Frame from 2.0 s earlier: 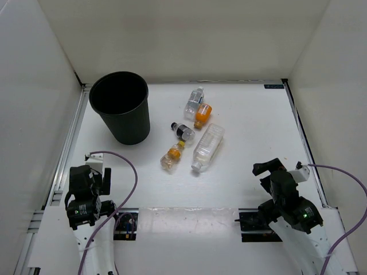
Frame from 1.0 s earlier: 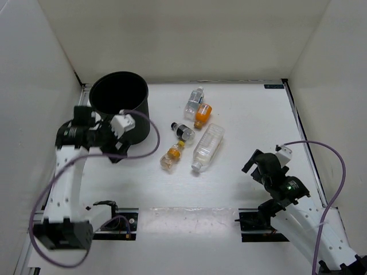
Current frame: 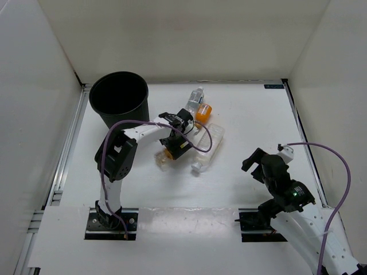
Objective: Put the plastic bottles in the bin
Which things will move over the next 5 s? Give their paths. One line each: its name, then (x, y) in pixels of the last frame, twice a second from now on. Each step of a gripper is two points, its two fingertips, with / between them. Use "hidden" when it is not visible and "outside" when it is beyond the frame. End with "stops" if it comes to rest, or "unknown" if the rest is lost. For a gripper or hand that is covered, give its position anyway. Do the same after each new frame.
small clear bottle with yellow cap and orange label: (169, 155) (172, 147) hidden (120, 99) hidden hidden hidden hidden hidden hidden hidden
large clear square bottle: (208, 147) (208, 147) (208, 147) (208, 147) (208, 147) (210, 149) (218, 146) (182, 78) (121, 80) (118, 103) (121, 104)
robot's left gripper: (164, 145)/(175, 159) (171, 144)/(178, 153) (103, 47)/(122, 54) (112, 88)/(129, 94) (106, 84)/(127, 90) (99, 87)/(122, 93) (87, 93)/(111, 98) (46, 127)/(72, 120) (57, 144)/(81, 138) (60, 142)/(84, 137) (61, 88)/(89, 93)
robot's right gripper: (244, 161)/(262, 172) (243, 160)/(261, 170) (236, 160)/(254, 169) (219, 145)/(237, 153) (200, 132)/(219, 139) (204, 141)/(222, 148) (212, 139)/(229, 146) (176, 60)/(195, 62) (113, 84)/(129, 77) (109, 77)/(128, 65) (191, 57)/(216, 51)

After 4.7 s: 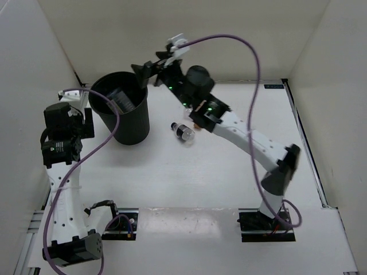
small clear bottle with black cap and label: (183, 132) (183, 132) hidden hidden hidden hidden hidden (136, 98) stops
orange bottle: (202, 115) (202, 115) (202, 115) (202, 115) (202, 115) (202, 115) (202, 115) (202, 115) (202, 115) (203, 103) (204, 83)
robot's left gripper: (60, 128)/(85, 126) (129, 75)/(148, 92) (176, 127)/(172, 145) (186, 129)/(179, 145) (184, 131)/(181, 140) (191, 96)/(194, 109) (102, 48)/(118, 55) (116, 83)/(135, 90) (77, 90)/(102, 95) (63, 112)/(88, 114) (58, 121)/(82, 119)
robot's right gripper: (133, 63)/(156, 52) (225, 99)/(248, 97) (235, 129)/(256, 130) (233, 133)/(254, 134) (231, 135)/(253, 135) (229, 132)/(250, 133) (223, 134)/(244, 135) (215, 127)/(235, 130) (201, 104)/(218, 110) (202, 116)/(210, 121) (209, 93)/(221, 99)

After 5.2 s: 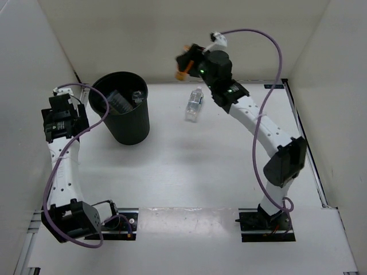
orange bottle: (185, 63) (120, 96) hidden hidden hidden hidden hidden hidden hidden hidden hidden
clear water bottle with blue label: (194, 104) (194, 104) (194, 104) (194, 104) (194, 104) (196, 103) (201, 93) (210, 59) (143, 49) (131, 93) (130, 99)
robot's left gripper: (56, 131)/(79, 127) (53, 131)/(77, 125) (56, 120)/(81, 118) (148, 58)/(167, 73) (194, 95)/(207, 105) (189, 102)/(203, 109) (188, 111)/(198, 117) (196, 81)/(207, 89) (126, 72)/(143, 79) (115, 103)/(130, 107) (105, 91)/(127, 97)
robot's right gripper: (178, 58)/(191, 61) (110, 97)/(124, 91) (129, 61)/(150, 54) (233, 86)/(254, 95) (254, 130)/(274, 142) (255, 140)/(274, 152) (254, 139)/(274, 151) (256, 137)/(275, 149) (253, 134)/(271, 146) stops

